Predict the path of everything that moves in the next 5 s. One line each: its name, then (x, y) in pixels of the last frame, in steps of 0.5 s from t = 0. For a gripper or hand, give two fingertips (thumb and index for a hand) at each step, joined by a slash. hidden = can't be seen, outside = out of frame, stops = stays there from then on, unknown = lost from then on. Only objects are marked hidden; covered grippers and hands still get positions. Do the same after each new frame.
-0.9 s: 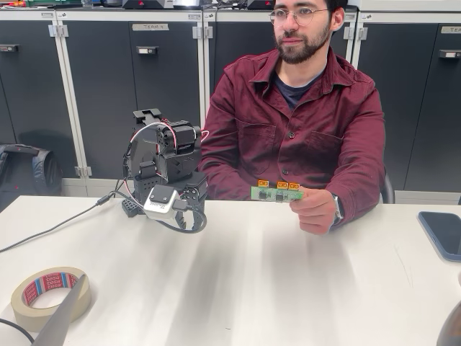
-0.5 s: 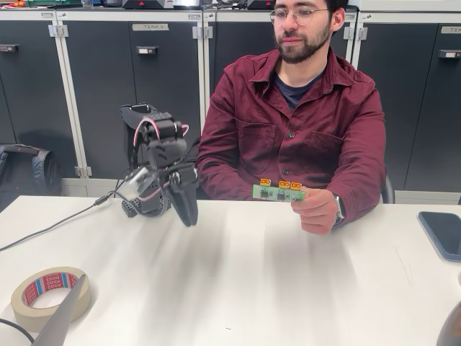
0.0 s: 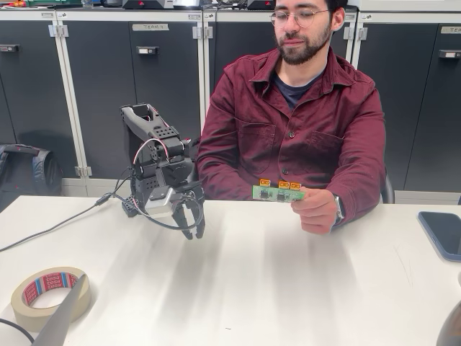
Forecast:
green circuit board with orange connectors: (278, 192) (280, 189) (282, 189) (282, 189) (287, 187) (293, 184) (299, 181) (298, 190) (296, 191) (293, 180) (288, 172)
robot gripper: (190, 239)/(200, 238) (188, 230)/(201, 228) (190, 218)/(206, 215) (202, 218)/(219, 215) (223, 212)/(240, 208) (245, 204)/(261, 198) (267, 195)/(282, 189) (264, 171)/(277, 164) (261, 159)/(273, 150) (260, 162)/(272, 153) (261, 169)/(273, 155)
human hand: (300, 189)/(292, 205) (303, 189)/(294, 203) (306, 189)/(296, 203) (306, 190)/(296, 203) (309, 190)/(300, 203) (313, 191)/(304, 203) (317, 191)/(308, 203) (316, 190)/(304, 205) (315, 187)/(298, 202) (314, 182)/(289, 189) (311, 178)/(285, 182)

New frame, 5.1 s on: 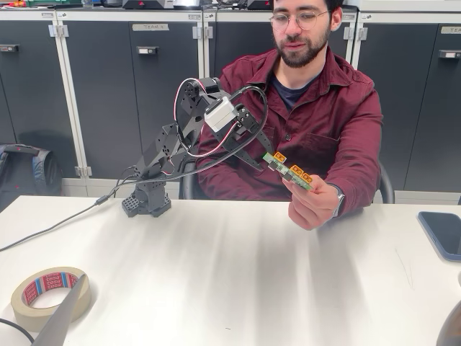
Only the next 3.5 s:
green circuit board with orange connectors: (287, 171) (279, 180) (276, 184) stops
robot gripper: (261, 170)/(273, 155) (261, 172)/(265, 164) stops
human hand: (310, 177)/(284, 181) (298, 188)/(280, 189) (295, 194)/(275, 193) (306, 194)/(286, 195) (347, 178)/(372, 199) (347, 220)/(376, 245) (335, 254)/(355, 276) (333, 257)/(356, 277)

